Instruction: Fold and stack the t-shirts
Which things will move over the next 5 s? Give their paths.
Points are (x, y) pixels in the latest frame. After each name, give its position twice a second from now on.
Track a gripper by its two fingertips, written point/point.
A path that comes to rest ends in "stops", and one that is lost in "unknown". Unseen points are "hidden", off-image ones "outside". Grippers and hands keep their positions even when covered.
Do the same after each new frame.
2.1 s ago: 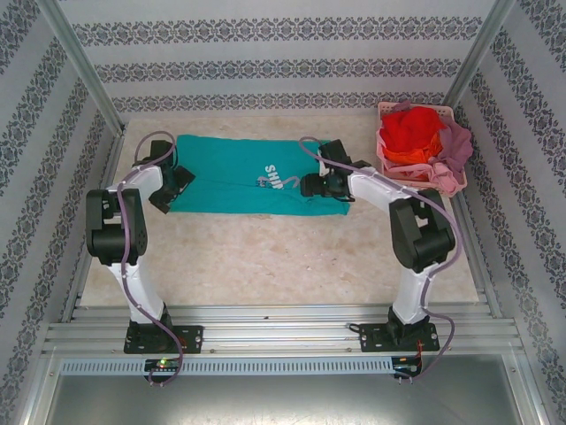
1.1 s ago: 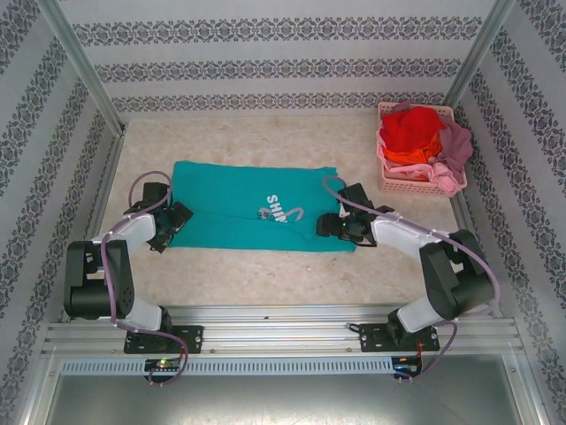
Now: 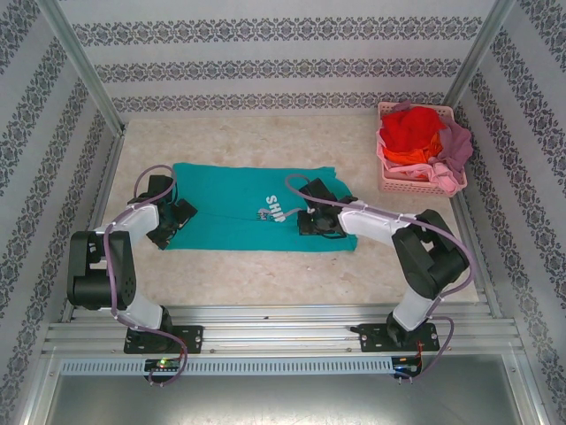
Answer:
teal t-shirt: (259, 209) (259, 209) (259, 209) (259, 206) (260, 206) (263, 208) (262, 226) stops
robot's left gripper: (168, 239)/(189, 216) (169, 239)/(189, 216) (170, 239)/(190, 217) (170, 238)/(190, 216) (173, 235)/(193, 213) (173, 235)/(193, 213) (168, 260)/(189, 236) (161, 214)/(182, 192) (168, 189)/(179, 177) (171, 188)/(180, 179) (172, 184)/(177, 180)
robot's right gripper: (304, 226)/(307, 226) (293, 199)/(309, 198) (316, 212)/(335, 214) (306, 198)/(322, 202) (310, 185)/(328, 189) (315, 204)/(332, 209) (322, 220)/(339, 225) (313, 193)/(332, 196) (307, 196)/(326, 199) stops

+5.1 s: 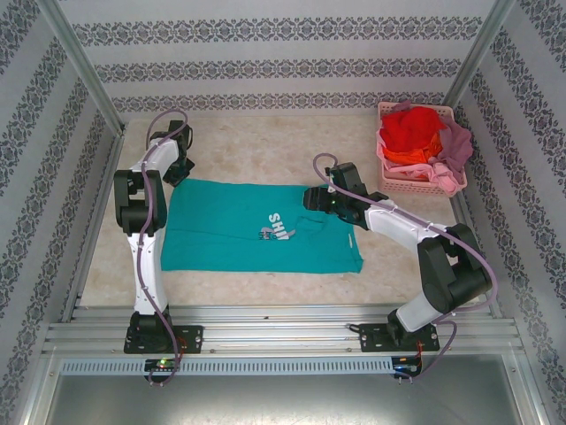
teal t-shirt: (262, 228) (262, 228) (262, 228) (262, 228) (262, 231) (263, 234) (264, 236) (264, 242) (264, 244) stops
robot's left gripper: (174, 183)/(176, 181) (173, 189)/(173, 189) (173, 190)/(173, 190) (175, 190)/(175, 190) (172, 182)/(172, 182) (171, 192)/(171, 192) (169, 202)/(169, 202) (169, 208)/(169, 208) (169, 212)/(169, 212) (170, 221)/(170, 221) (170, 225)/(170, 225)
robot's right gripper: (308, 198)/(327, 201) (326, 178)/(344, 182) (328, 181)/(340, 184) (332, 182)/(332, 182) (337, 169)/(337, 169) (345, 180)/(345, 180) (347, 197)/(347, 197) (347, 216)/(347, 216) (351, 229)/(351, 229) (351, 242)/(351, 242) (351, 254)/(351, 254)

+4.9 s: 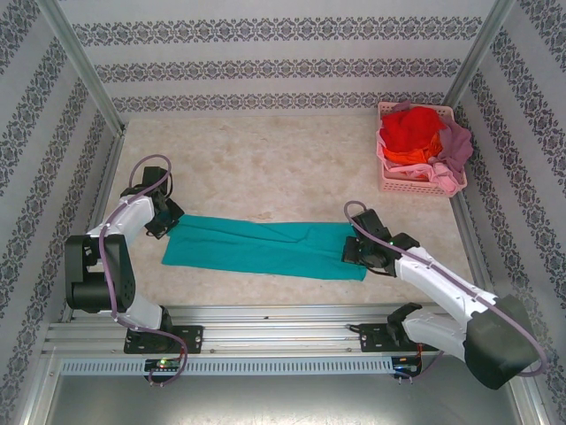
teal t-shirt: (264, 248) (264, 248) (264, 247) (264, 247) (264, 248) (264, 248) (264, 248) (265, 246) (267, 241) (265, 230) (263, 223)
robot's left gripper: (170, 225)/(170, 225) (171, 228)/(171, 228) (171, 225)/(171, 225) (169, 221)/(169, 221) (157, 236)/(180, 219) (180, 235)/(199, 222) (181, 238)/(200, 225) (181, 237)/(201, 223) (186, 225)/(206, 212) (198, 252)/(218, 239) (231, 262)/(251, 250)
robot's right gripper: (352, 252)/(352, 252) (349, 256)/(349, 256) (346, 256)/(346, 256) (343, 261)/(343, 261) (332, 250)/(351, 253) (308, 229)/(323, 229) (307, 235)/(309, 235) (303, 236)/(327, 234) (328, 254)/(341, 256) (308, 194)/(321, 197) (270, 156)/(283, 159)

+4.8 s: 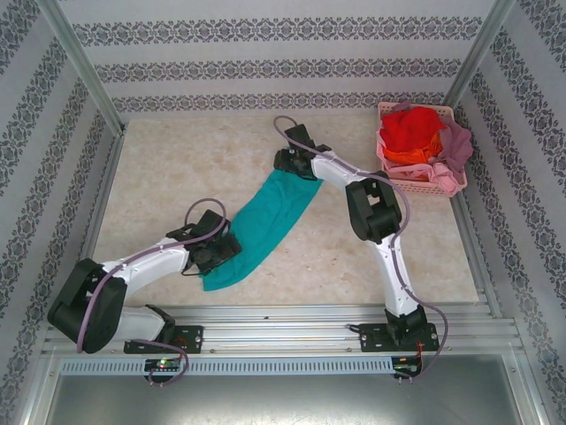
teal t-shirt: (262, 224) (265, 223) (262, 225) (256, 213) (255, 209) stops
robot's left gripper: (215, 264)/(235, 251) (222, 262)/(247, 249) (193, 241)/(221, 228) (192, 252)/(221, 238) (213, 259)/(233, 246) (230, 264)/(240, 257) (214, 254)/(238, 237) (192, 237)/(214, 217) stops
robot's right gripper: (280, 163)/(293, 166) (278, 152)/(294, 157) (302, 179)/(312, 184) (284, 161)/(288, 164) (268, 145)/(275, 149) (280, 134)/(292, 141) (287, 186)/(308, 180) (256, 268)/(261, 240) (253, 281)/(254, 259) (249, 283)/(250, 262) (251, 288)/(251, 268)

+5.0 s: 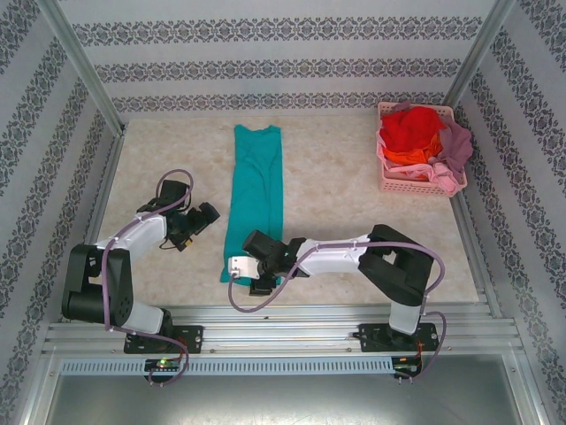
teal t-shirt: (255, 207) (256, 206) (264, 217) (263, 204) (262, 197) (261, 193) (260, 188) (259, 183) stops
robot's left gripper: (192, 239)/(214, 219) (192, 240)/(214, 220) (194, 240)/(216, 221) (195, 238)/(217, 219) (196, 236)/(217, 218) (198, 234)/(219, 217) (200, 232)/(220, 215) (203, 231)/(223, 215) (204, 232)/(225, 215) stops
robot's right gripper: (251, 288)/(251, 268) (253, 275)/(253, 273) (267, 287)/(267, 287) (264, 254)/(264, 254) (260, 221)/(260, 221) (261, 192)/(261, 192) (259, 183)/(259, 183) (257, 178)/(257, 178) (259, 177)/(259, 177) (259, 180)/(259, 180) (257, 183)/(265, 161)

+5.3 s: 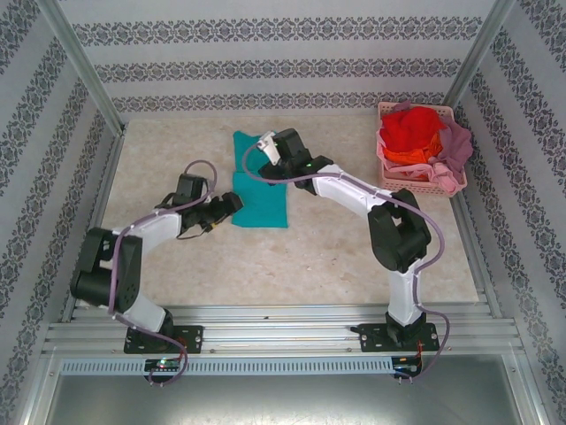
teal t-shirt: (259, 182) (260, 185) (265, 202) (270, 214) (270, 214) (271, 216) (275, 220) (278, 223) (283, 227) stops
robot's left gripper: (222, 219)/(240, 206) (241, 206)/(249, 200) (248, 232)/(257, 226) (239, 232)/(250, 225) (205, 222)/(220, 211) (204, 225)/(220, 214) (206, 227)/(222, 216) (239, 230)/(252, 221) (251, 227)/(258, 222) (255, 224)/(261, 220) (261, 225)/(261, 225)
robot's right gripper: (266, 169)/(283, 154) (269, 190)/(279, 187) (282, 214)/(291, 212) (286, 218)/(304, 211) (272, 262)/(276, 239) (271, 268)/(271, 250) (270, 258)/(270, 258) (284, 266)/(284, 266) (286, 267)/(286, 267) (286, 264)/(286, 264) (285, 258)/(285, 257)

